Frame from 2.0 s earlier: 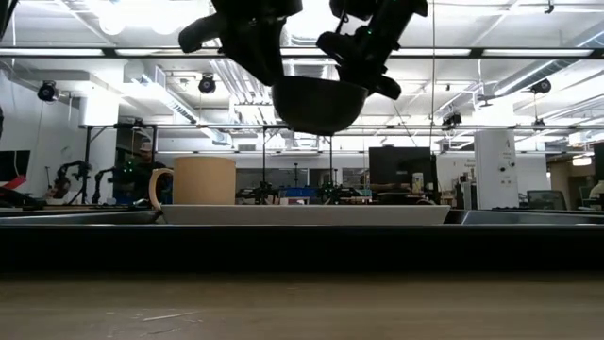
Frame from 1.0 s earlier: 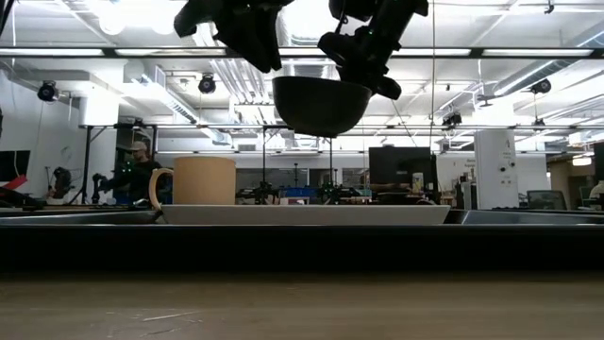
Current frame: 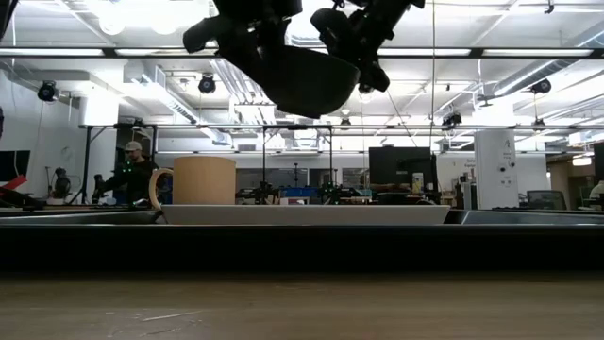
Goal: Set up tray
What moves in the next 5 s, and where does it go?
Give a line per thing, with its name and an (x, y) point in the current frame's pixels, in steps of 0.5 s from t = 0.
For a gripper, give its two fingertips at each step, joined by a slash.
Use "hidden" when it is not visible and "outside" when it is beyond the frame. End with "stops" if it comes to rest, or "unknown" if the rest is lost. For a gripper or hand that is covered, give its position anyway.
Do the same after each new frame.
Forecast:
dark bowl: (310, 82) (303, 82) (296, 82) (292, 97) (293, 133) (293, 169) (293, 177) stops
robot's left gripper: (284, 76)/(271, 85) (276, 82)/(276, 82) (266, 71)/(266, 71) (264, 107)/(264, 107) (268, 161)/(268, 161) (261, 188)/(259, 189) (274, 146)/(261, 148) outside outside outside outside
robot's right gripper: (325, 98)/(325, 98) (328, 80)/(330, 83) outside (393, 22)/(395, 39) (390, 22)/(392, 38) (390, 21)/(392, 37) (390, 21)/(392, 37) (414, 45)/(421, 57) (496, 105)/(495, 123) (558, 124)/(548, 143) outside/(585, 174)

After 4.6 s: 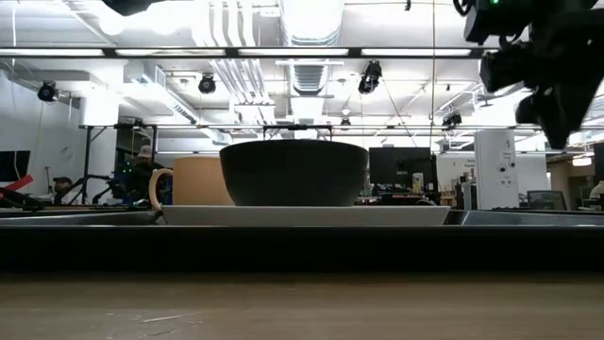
grey cloth napkin: hidden hidden hidden hidden hidden hidden (597, 106) hidden hidden (567, 68) (526, 162)
robot's left gripper: outside outside (169, 6)/outside stops
robot's right gripper: (576, 131)/(562, 149) outside/(586, 181) outside outside outside outside outside outside outside (511, 32)/(511, 32) (441, 145)/(441, 145)

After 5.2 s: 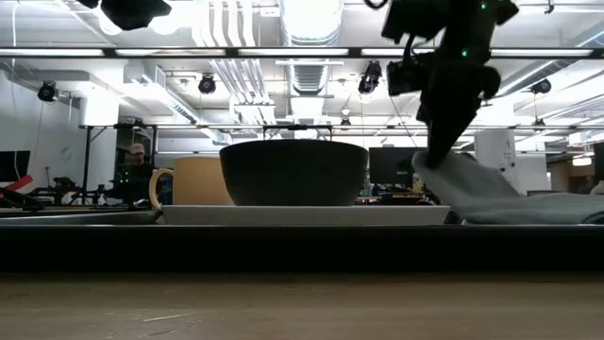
white plate: (306, 215) (306, 215) (306, 215) (306, 215) (306, 215) (306, 215) (304, 215) (300, 215) (299, 215) (296, 215) (292, 215)
grey cloth napkin: (510, 199) (514, 205) (530, 210) (530, 210) (531, 210) (533, 211) (534, 212) (534, 212) (534, 213) (531, 214) (528, 214)
robot's left gripper: (172, 8)/outside (176, 19)/(165, 7) (185, 8)/outside (185, 2)/outside (185, 2)/outside (185, 2)/outside (185, 2)/outside (185, 2)/outside (185, 2)/outside (184, 1)/outside outside
robot's right gripper: (432, 167)/(432, 167) (438, 188)/(437, 188) (435, 169)/(432, 171) (529, 189)/(523, 190) (547, 231)/(547, 231) (496, 236)/(496, 236) (470, 230)/(470, 230) (450, 224)/(450, 224) (488, 236)/(488, 236) (461, 253)/(461, 253) (457, 195)/(457, 195)

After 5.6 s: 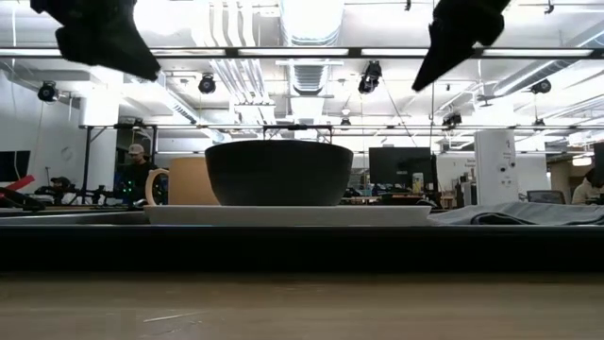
robot's left gripper: (158, 75)/(162, 70) (124, 108)/(128, 105) (53, 152)/(59, 151) outside outside outside outside outside outside outside outside
robot's right gripper: (415, 89)/(415, 89) (426, 87)/(429, 86) (434, 108)/(436, 106) stops

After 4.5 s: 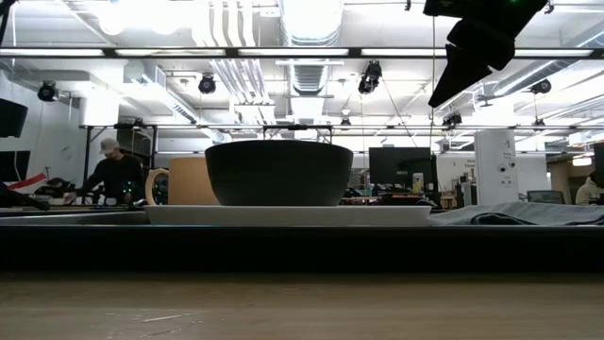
fork with teal patterned handle: hidden hidden hidden (155, 38) (230, 35) (254, 21) (264, 16) (262, 15) (262, 17) (286, 27) (325, 41)
robot's left gripper: outside outside (32, 119)/(35, 118) (158, 44)/(160, 43) (230, 38)/(233, 37) (253, 25)/(256, 25) (260, 23)/(264, 23) (259, 19)/(262, 18) (259, 23)/(262, 23) (260, 27)/(264, 27) (251, 19)/(268, 17)
robot's right gripper: (431, 104)/(433, 101) (432, 105)/(433, 102) (415, 93)/(418, 91) (374, 27)/(381, 37) outside outside outside outside outside outside (320, 15)/(320, 16)

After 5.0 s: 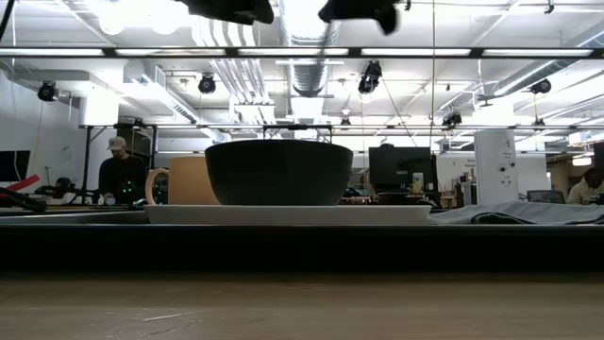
grey cloth napkin: (524, 214) (524, 214) (524, 214) (523, 215) (515, 215) (507, 216) stops
fork with teal patterned handle: (325, 41) (406, 69) (470, 117) (500, 167) (491, 181) (485, 192) (501, 202) (513, 206) (513, 203) stops
robot's left gripper: (251, 19)/(268, 17) (248, 12)/(268, 12) outside outside outside outside outside outside outside outside (254, 7)/outside
robot's right gripper: (320, 15)/(320, 16) (404, 59)/(404, 59) (441, 124)/(441, 125) (467, 167)/(467, 167) (452, 178)/(452, 178) (442, 190)/(442, 190) (466, 209)/(467, 210) (471, 205)/(473, 210) (473, 190)/(481, 206) (474, 189)/(480, 204) (471, 184)/(479, 202)

